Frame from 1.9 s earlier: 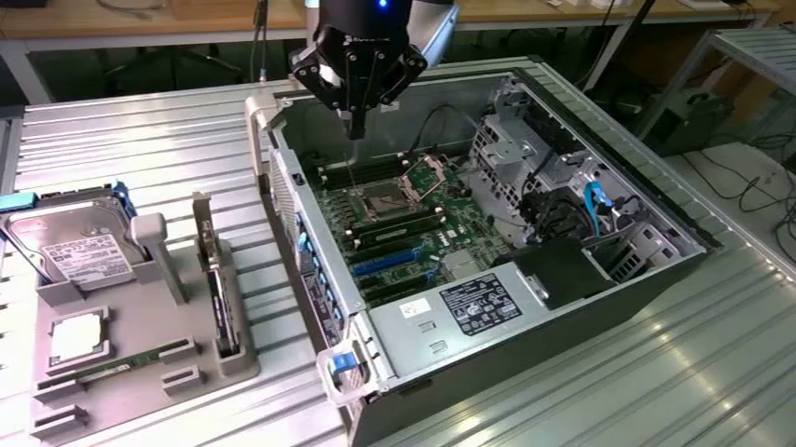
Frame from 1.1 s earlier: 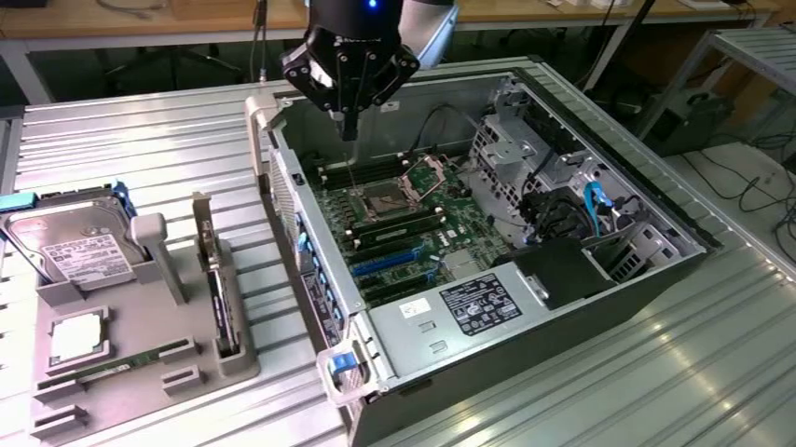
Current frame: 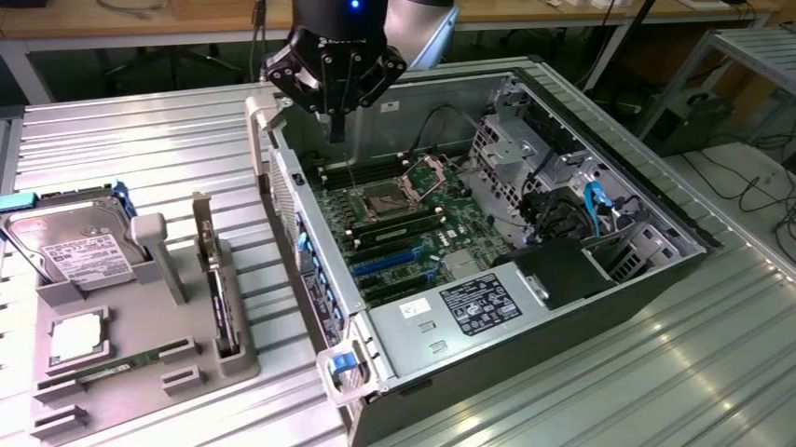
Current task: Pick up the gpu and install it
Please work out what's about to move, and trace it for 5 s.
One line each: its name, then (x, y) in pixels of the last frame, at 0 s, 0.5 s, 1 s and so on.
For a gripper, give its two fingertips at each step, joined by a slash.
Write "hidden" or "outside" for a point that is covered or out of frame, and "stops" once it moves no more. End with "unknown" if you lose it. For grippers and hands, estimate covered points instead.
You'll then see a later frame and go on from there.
gripper: (336, 137)/(335, 137) (331, 138)/(331, 138) (326, 139)/(326, 139) (322, 139)/(322, 139) (319, 140)/(318, 140) (315, 141)/(314, 141) (310, 142)/(309, 142) (306, 142)/(306, 143) (302, 143)/(302, 143) (298, 144)/(297, 144) (292, 145)/(291, 145)

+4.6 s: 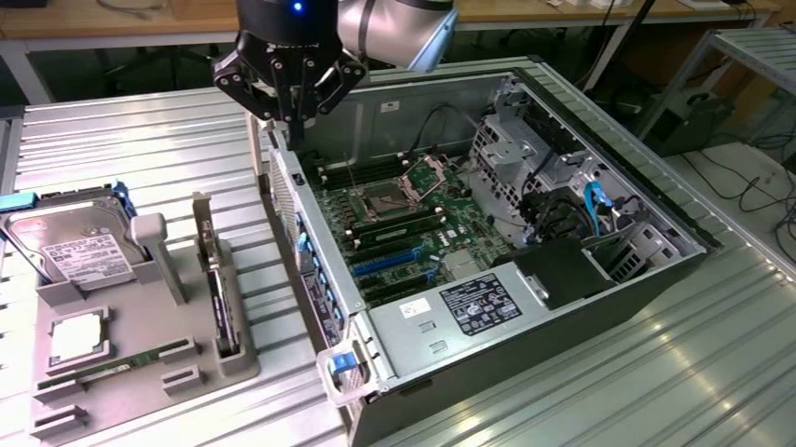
gripper: (297, 144)/(296, 144) (291, 146)/(290, 146) (286, 146)/(286, 147) (279, 148)/(279, 148) (275, 149)/(274, 149) (271, 150)/(270, 150) (266, 151)/(265, 151) (262, 152)/(262, 152) (258, 153)/(257, 153) (254, 153)/(253, 154) (250, 154)/(249, 154)

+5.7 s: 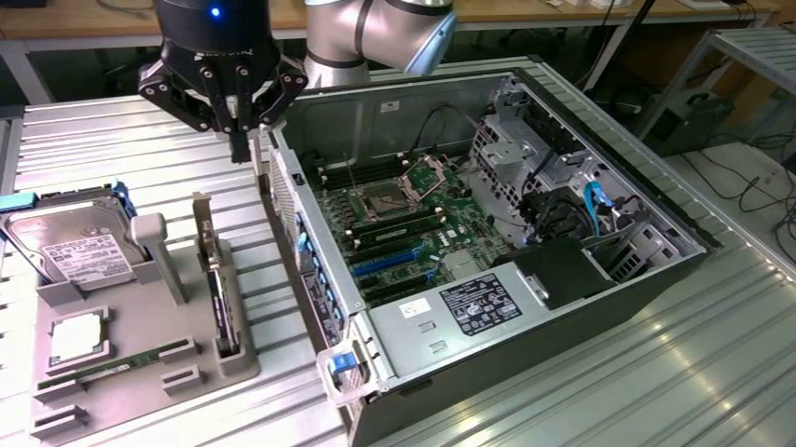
gripper: (244, 156)/(243, 156) (239, 157)/(238, 157) (232, 158)/(232, 158) (227, 159)/(226, 160) (223, 160)/(223, 160) (222, 160)/(221, 161) (219, 162)/(218, 162) (215, 166)/(214, 166) (211, 168)/(210, 168) (207, 170)/(207, 170) (203, 172)/(203, 172)

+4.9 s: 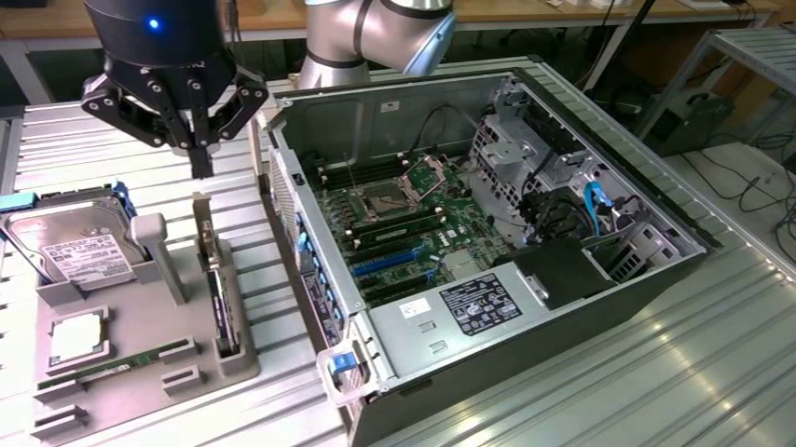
gripper: (204, 171)/(203, 171) (200, 173)/(199, 173) (196, 174)/(195, 174) (196, 174)/(195, 174) (196, 174)/(195, 174) (196, 174)/(195, 174) (194, 177)/(193, 177) (181, 182)/(181, 182) (173, 189)/(172, 189) stops

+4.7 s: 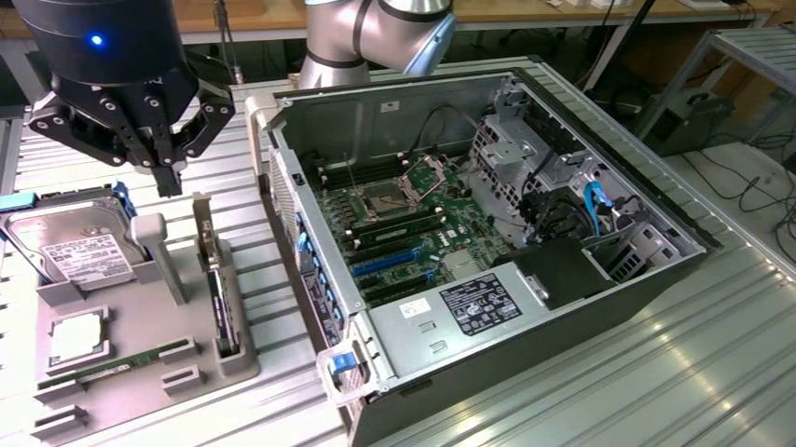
gripper: (172, 189)/(172, 189) (172, 189)/(171, 189) (178, 188)/(165, 190) (195, 185)/(147, 192) (206, 181)/(134, 191) (207, 184)/(136, 196) (209, 189)/(139, 202) (210, 193)/(141, 206) (212, 201)/(145, 214) (215, 212)/(149, 226) (217, 219)/(152, 234)

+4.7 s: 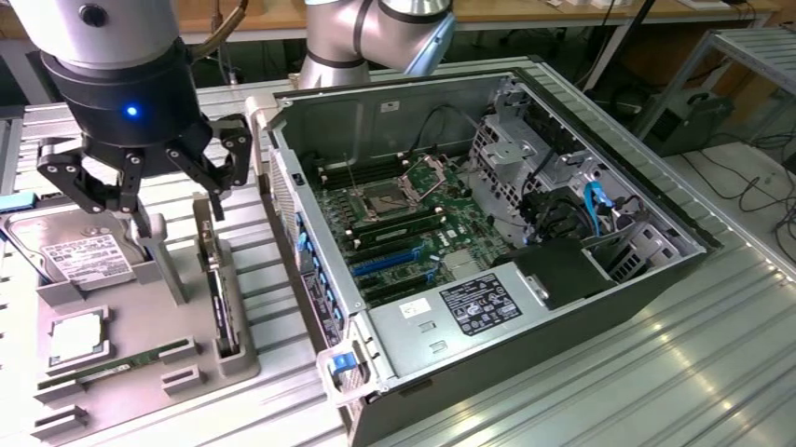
gripper: (216, 215)/(150, 230) (218, 222)/(154, 236) (221, 231)/(157, 246) (225, 236)/(162, 251) (227, 244)/(165, 260) (232, 256)/(170, 272) (235, 258)/(176, 273) (235, 257)/(177, 272) (236, 262)/(179, 277) (239, 272)/(182, 288) (241, 281)/(185, 296)

